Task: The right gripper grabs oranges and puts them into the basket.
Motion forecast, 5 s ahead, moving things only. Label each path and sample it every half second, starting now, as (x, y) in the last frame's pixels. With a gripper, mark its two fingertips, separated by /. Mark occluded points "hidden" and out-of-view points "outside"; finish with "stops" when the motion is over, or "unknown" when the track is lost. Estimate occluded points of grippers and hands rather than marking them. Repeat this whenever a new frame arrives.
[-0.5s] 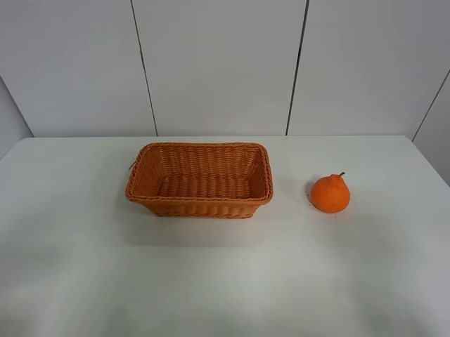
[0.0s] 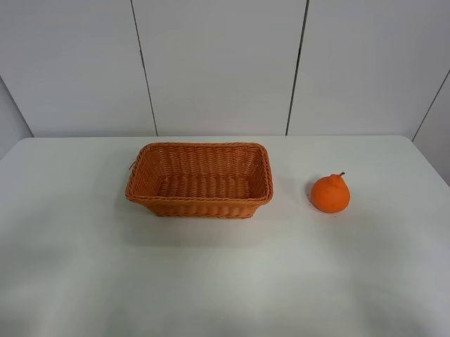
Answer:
orange with stem: (330, 194) (330, 194) (330, 194) (330, 194) (330, 194) (333, 181) (326, 140) (262, 123) (210, 164) (211, 179) (210, 183)
black robot gripper: outside outside (353, 171)/(402, 167) (324, 174)/(367, 168) (318, 192)/(355, 185) (327, 185)/(345, 176) (322, 143)/(338, 133) (259, 126)/(274, 115) (207, 167)/(220, 157) (194, 186)/(228, 171) (205, 153)/(244, 138)

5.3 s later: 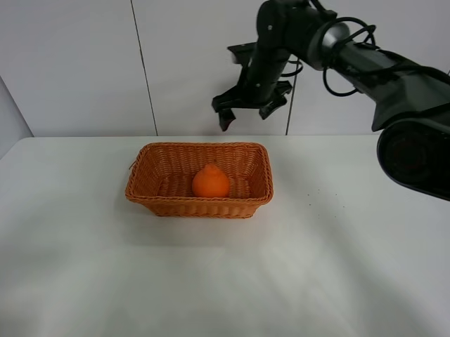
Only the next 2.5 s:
black robot gripper: (224, 131)/(264, 119) (307, 119)/(348, 115) (341, 120)/(388, 118) (388, 162)/(437, 161) outside outside

